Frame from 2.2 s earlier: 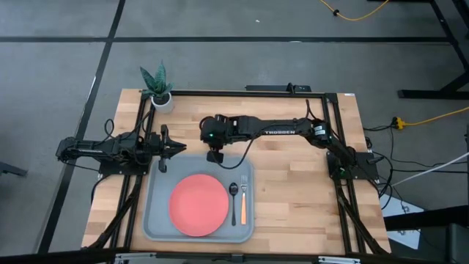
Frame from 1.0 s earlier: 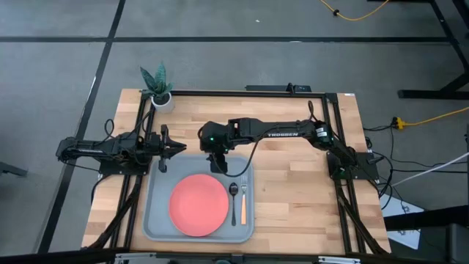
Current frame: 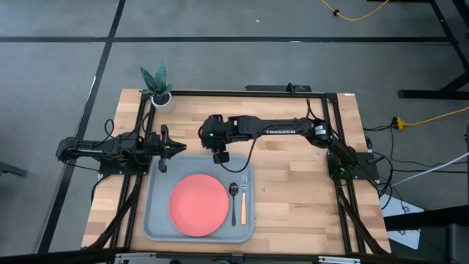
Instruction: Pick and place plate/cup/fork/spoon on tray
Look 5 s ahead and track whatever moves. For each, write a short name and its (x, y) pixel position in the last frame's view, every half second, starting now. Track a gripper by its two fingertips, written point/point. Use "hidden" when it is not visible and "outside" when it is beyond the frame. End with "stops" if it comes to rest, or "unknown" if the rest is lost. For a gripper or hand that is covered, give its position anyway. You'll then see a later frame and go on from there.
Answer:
yellow cup: hidden hidden hidden (224, 153) (225, 163) (225, 169) stops
robot's right gripper: (209, 146)/(208, 138) (209, 145)/(208, 138) (210, 142)/(210, 138) (213, 150)/(213, 149) (222, 176)/(222, 176) (223, 177)/(223, 177) (219, 178)/(220, 176) (220, 179)/(221, 177) stops

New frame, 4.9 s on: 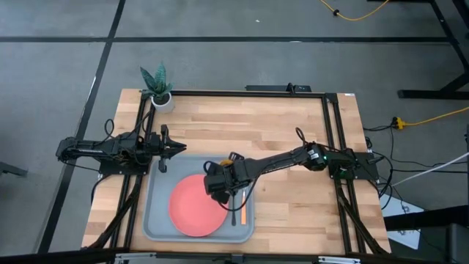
robot's right gripper: (222, 179)/(224, 175) (219, 181)/(221, 177) (219, 182)/(221, 178) (211, 191)/(213, 187) (212, 204)/(214, 199) (220, 206)/(222, 202) (225, 194)/(227, 190) (226, 185)/(227, 181) (226, 182)/(228, 178) (233, 201)/(235, 197) (231, 210)/(231, 206)

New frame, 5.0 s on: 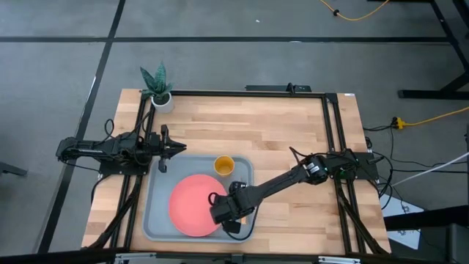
robot's right gripper: (231, 210)/(231, 206) (232, 212)/(233, 207) (230, 212)/(231, 208) (226, 211)/(226, 206) (220, 205)/(221, 201) (223, 207)/(225, 203) (233, 193)/(234, 189) (243, 185)/(243, 181) (274, 160)/(275, 156) (286, 162)/(286, 158) (291, 162)/(290, 158)

